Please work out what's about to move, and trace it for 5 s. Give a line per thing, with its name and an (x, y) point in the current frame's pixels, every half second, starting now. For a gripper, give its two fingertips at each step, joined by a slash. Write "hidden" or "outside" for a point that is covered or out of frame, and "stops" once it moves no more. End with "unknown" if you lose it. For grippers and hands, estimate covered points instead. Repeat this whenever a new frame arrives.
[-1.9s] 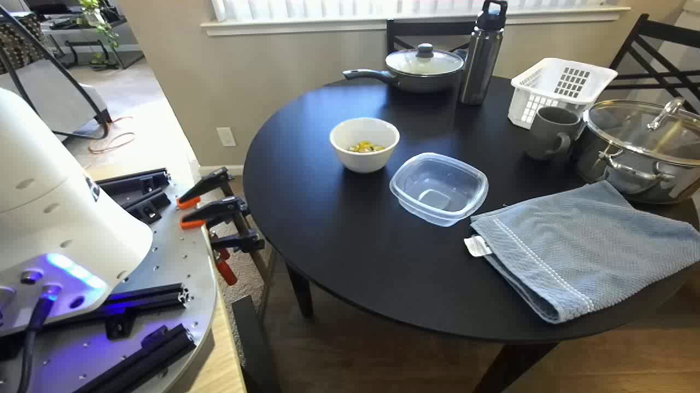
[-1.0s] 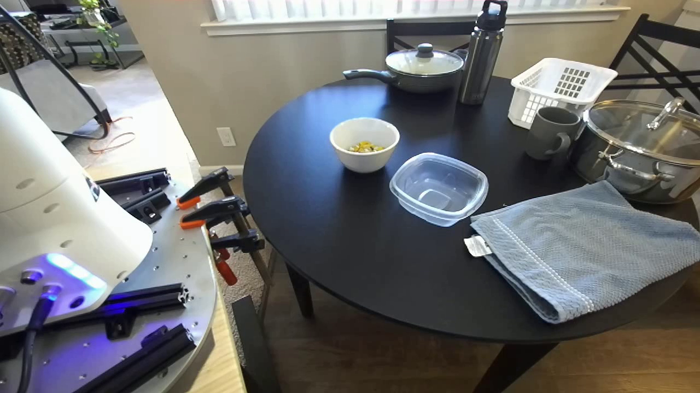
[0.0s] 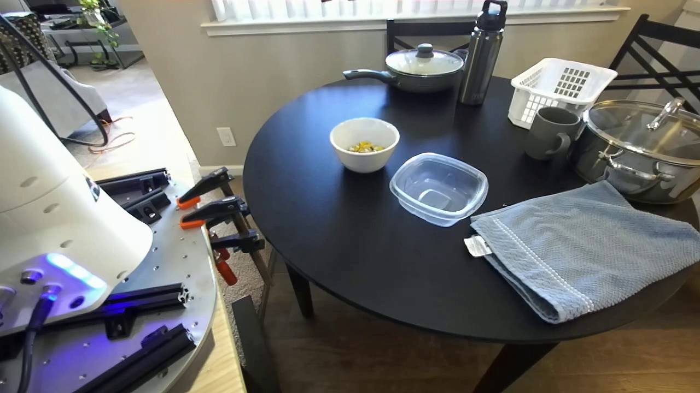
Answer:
yellow wrapped candy: (363, 147) (363, 147) (363, 147) (363, 147) (363, 147) (363, 147) (363, 147) (363, 147) (362, 147) (361, 144) (364, 131)
yellow wrapped candy: (369, 150) (369, 150) (369, 150) (369, 150) (369, 150) (369, 150) (369, 150) (368, 150) (366, 149) (366, 148) (368, 133)
gripper: outside/(330, 2) (340, 61)/(318, 58) (348, 63)/(325, 58) (364, 108)/(341, 94) (364, 135)/(340, 120) (377, 126)/(351, 112) (388, 125)/(360, 114) (378, 136)/(350, 125) (373, 154)/(347, 142) (374, 160)/(354, 150) (368, 154)/(359, 150)

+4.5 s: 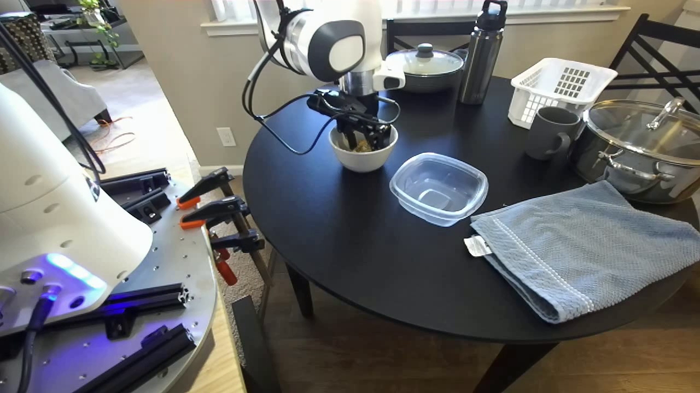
yellow wrapped candy: (361, 145) (364, 132) (367, 118) (382, 113) (408, 128) (440, 152) (449, 186) stops
yellow wrapped candy: (365, 148) (368, 134) (371, 120) (386, 114) (414, 128) (445, 151) (456, 195) (457, 201) stops
gripper: (375, 160)/(354, 150) (368, 154)/(359, 150) (375, 136)/(366, 133) (390, 118)/(380, 115) (421, 139)/(410, 136) (453, 166)/(441, 161) (460, 165)/(434, 156) (427, 105)/(390, 97) (373, 111)/(341, 101) (367, 132)/(336, 120) (378, 144)/(347, 133)

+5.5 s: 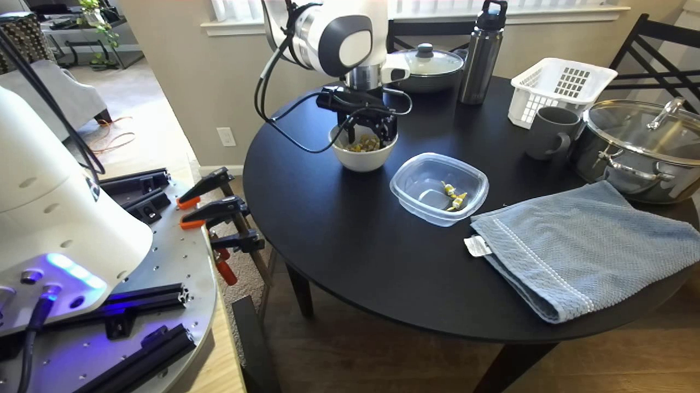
yellow wrapped candy: (364, 142) (365, 140) (368, 133) (380, 121) (397, 149) (414, 177) (421, 192) stops
yellow wrapped candy: (373, 144) (369, 139) (371, 132) (385, 121) (410, 153) (436, 184) (452, 204) stops
gripper: (382, 151)/(353, 143) (375, 149)/(361, 146) (375, 145)/(364, 143) (387, 122)/(376, 121) (417, 124)/(405, 124) (445, 152)/(430, 151) (432, 154)/(403, 150) (376, 122)/(345, 115) (371, 132)/(340, 124) (372, 146)/(342, 136) (374, 157)/(349, 148)

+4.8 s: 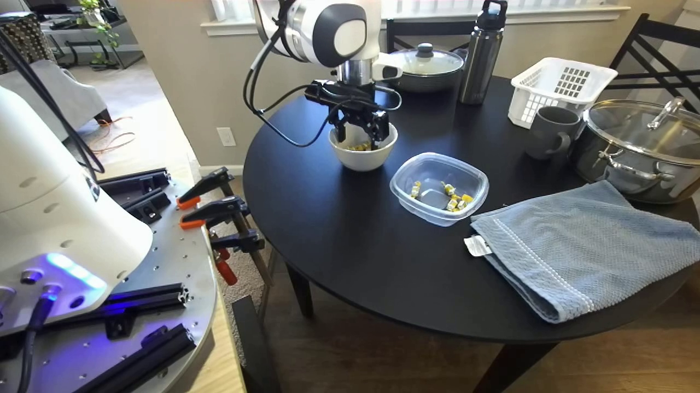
yellow wrapped candy: (357, 148) (359, 146) (362, 143) (369, 137) (387, 124) (403, 146) (419, 181) (423, 184) stops
yellow wrapped candy: (365, 147) (367, 144) (368, 141) (375, 134) (393, 121) (413, 150) (434, 195) (432, 201) stops
yellow wrapped candy: (370, 144) (371, 141) (372, 138) (379, 132) (398, 119) (419, 150) (441, 197) (444, 207) stops
gripper: (373, 152)/(344, 142) (374, 161)/(357, 155) (373, 158)/(359, 154) (385, 129)/(370, 126) (401, 119)/(384, 116) (441, 142)/(421, 138) (458, 161)/(428, 154) (445, 143)/(407, 135) (406, 120)/(371, 115) (383, 126)/(349, 120) (381, 144)/(348, 137)

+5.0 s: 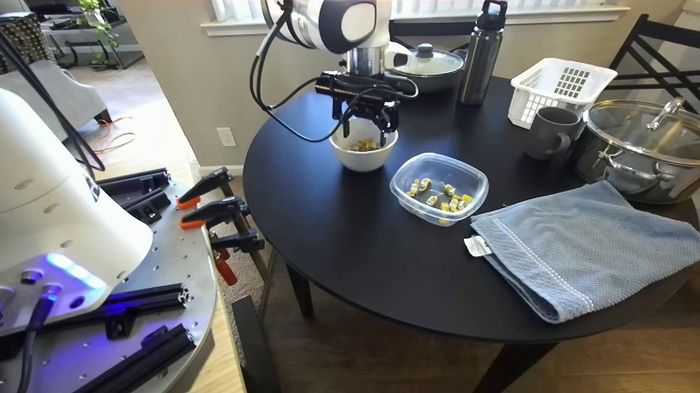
yellow wrapped candy: (362, 145) (363, 145) (363, 146) (360, 150) (366, 147) (381, 145) (399, 143) (418, 141) (430, 170) (432, 184) (432, 184)
yellow wrapped candy: (371, 145) (372, 145) (370, 146) (371, 147) (376, 145) (392, 143) (413, 142) (433, 141) (441, 176) (440, 194) (440, 194)
gripper: (381, 144)/(348, 137) (383, 152)/(352, 144) (380, 150)/(356, 144) (369, 152)/(360, 150) (373, 147)/(372, 147) (381, 123)/(381, 123) (395, 112)/(394, 112) (428, 135)/(427, 135) (452, 156)/(446, 154) (434, 145)/(410, 137) (399, 118)/(367, 105)

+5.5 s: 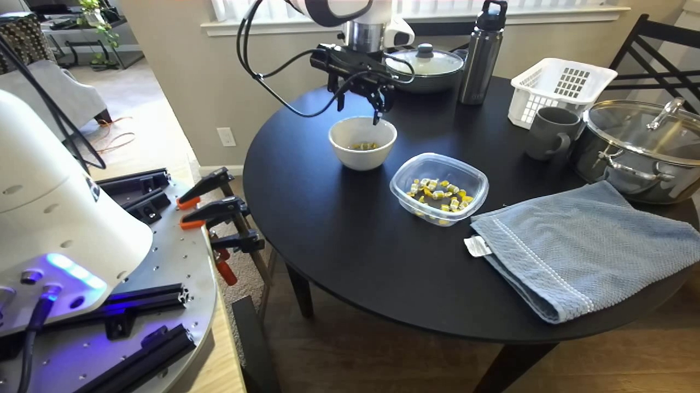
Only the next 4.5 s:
gripper: (374, 123)/(343, 111) (382, 141)/(348, 132) (376, 149)/(344, 142) (375, 154)/(347, 151) (368, 152)/(356, 151) (365, 150)/(363, 150) (383, 121)/(381, 121) (381, 114)/(379, 114) (377, 129)/(366, 129) (373, 145)/(345, 143)

